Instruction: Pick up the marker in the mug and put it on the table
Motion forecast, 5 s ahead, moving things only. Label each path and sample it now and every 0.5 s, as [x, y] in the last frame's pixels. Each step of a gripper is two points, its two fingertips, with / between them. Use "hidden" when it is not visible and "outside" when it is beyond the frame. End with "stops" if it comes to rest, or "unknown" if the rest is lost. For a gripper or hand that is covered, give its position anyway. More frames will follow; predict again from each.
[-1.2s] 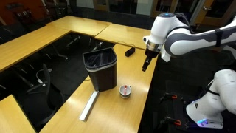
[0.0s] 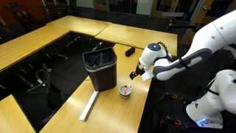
red and white marker: [125, 90] [125, 90] [125, 90] [125, 90] [125, 90] hidden hidden hidden hidden [126, 104] [124, 112]
gripper: [140, 75]/[132, 79] [137, 80]/[128, 81] [135, 85]/[126, 84] [135, 86]/[126, 85] [130, 90]/[125, 89] [126, 90]/[123, 89] [125, 89]/[123, 89] [125, 85]/[123, 85] [129, 88]/[127, 87] [126, 103]/[124, 104] [124, 109]/[123, 111]

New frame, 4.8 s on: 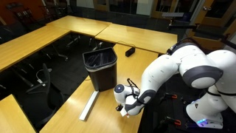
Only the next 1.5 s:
gripper: [124, 108]/[123, 110] [124, 109]/[121, 112] [122, 104]/[115, 110] [123, 96]/[115, 101]

